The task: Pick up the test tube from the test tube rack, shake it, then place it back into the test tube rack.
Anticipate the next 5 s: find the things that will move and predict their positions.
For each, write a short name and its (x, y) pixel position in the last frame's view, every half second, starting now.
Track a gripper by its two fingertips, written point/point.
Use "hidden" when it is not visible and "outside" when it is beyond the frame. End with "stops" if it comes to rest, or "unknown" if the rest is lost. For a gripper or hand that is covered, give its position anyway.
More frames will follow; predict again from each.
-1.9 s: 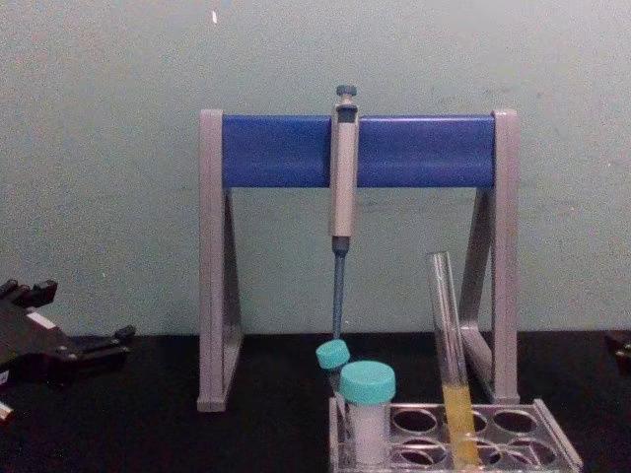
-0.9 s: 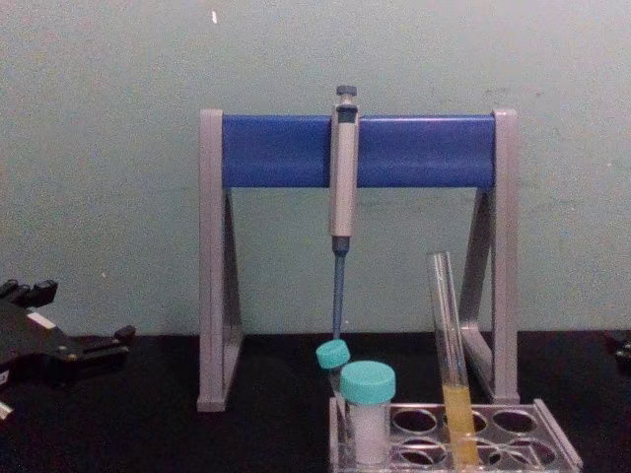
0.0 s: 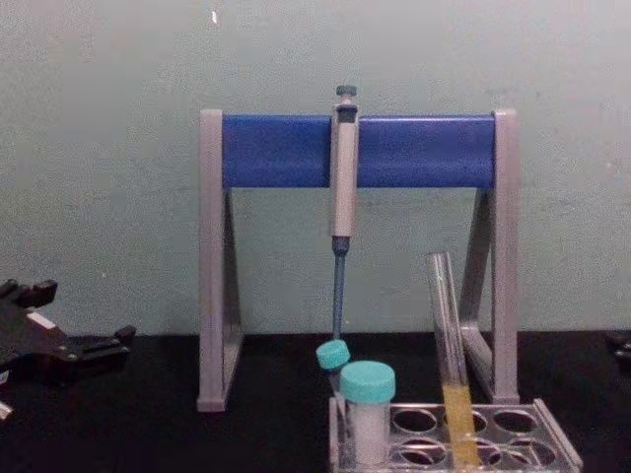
robot's right gripper: (614, 339)/outside (614, 339)/outside (614, 339)/outside (566, 336)/outside (491, 327)/(553, 297) (433, 338)/(488, 306) (400, 351)/(454, 321) (395, 349)/(449, 319) (400, 345)/(443, 321) (415, 338)/(432, 328) (419, 336)/(431, 330)

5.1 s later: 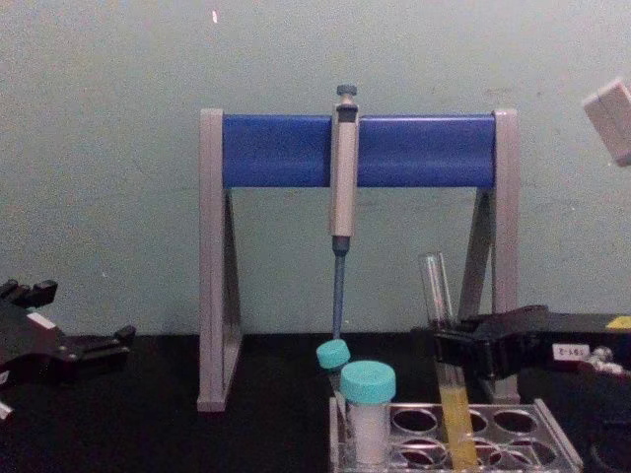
glass test tube with yellow liquid: (450, 370) (466, 339) (466, 293) (456, 237) (476, 228) (491, 262) (449, 254) (443, 239) (453, 244) (452, 257) (451, 271)
robot's right gripper: (419, 336)/(431, 329) (433, 307)/(446, 299) (452, 238)/(466, 231) (434, 189)/(448, 182) (447, 190)/(460, 184) (477, 220)/(491, 213) (409, 218)/(423, 212) (420, 198)/(434, 193) (440, 195)/(454, 190) (487, 207)/(501, 201) (442, 236)/(456, 230)

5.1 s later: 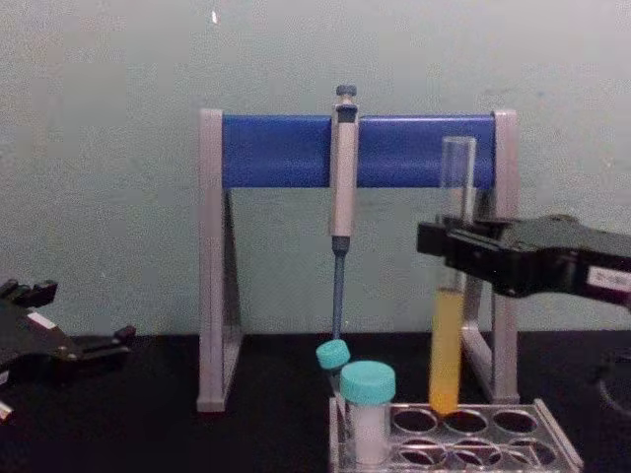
glass test tube with yellow liquid: (451, 274) (456, 260) (462, 246) (478, 240) (511, 265) (460, 278) (457, 252) (467, 249) (468, 248) (467, 248) (472, 242)
robot's right gripper: (427, 234)/(440, 227) (418, 205)/(432, 200) (435, 198)/(449, 193) (453, 197)/(466, 192) (497, 226)/(511, 220) (425, 235)/(439, 228) (435, 212)/(448, 207) (444, 210)/(458, 204) (446, 209)/(459, 204) stops

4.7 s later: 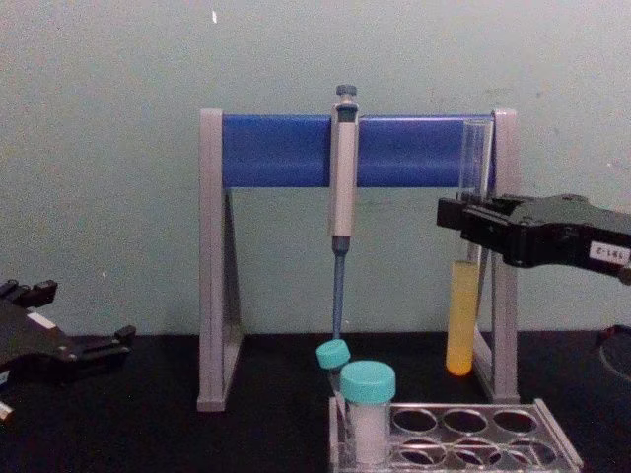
glass test tube with yellow liquid: (467, 247) (476, 239) (484, 267) (483, 288) (480, 309) (475, 331) (471, 353) (469, 369) (463, 371) (455, 370) (457, 370)
robot's right gripper: (444, 208)/(458, 202) (451, 198)/(465, 193) (460, 225)/(474, 218) (459, 248)/(473, 241) (454, 255)/(467, 248) (451, 288)/(464, 281) (446, 313)/(460, 307) (444, 336)/(458, 330) (445, 339)/(459, 332) (434, 345)/(464, 329) (422, 351)/(477, 323)

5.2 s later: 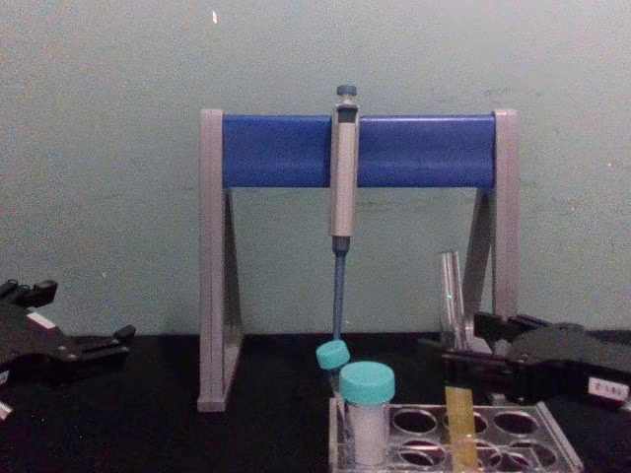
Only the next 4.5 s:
robot's right gripper: (422, 351)/(478, 321) (510, 332)/(572, 304) (577, 369)/outside (572, 424)/outside stops

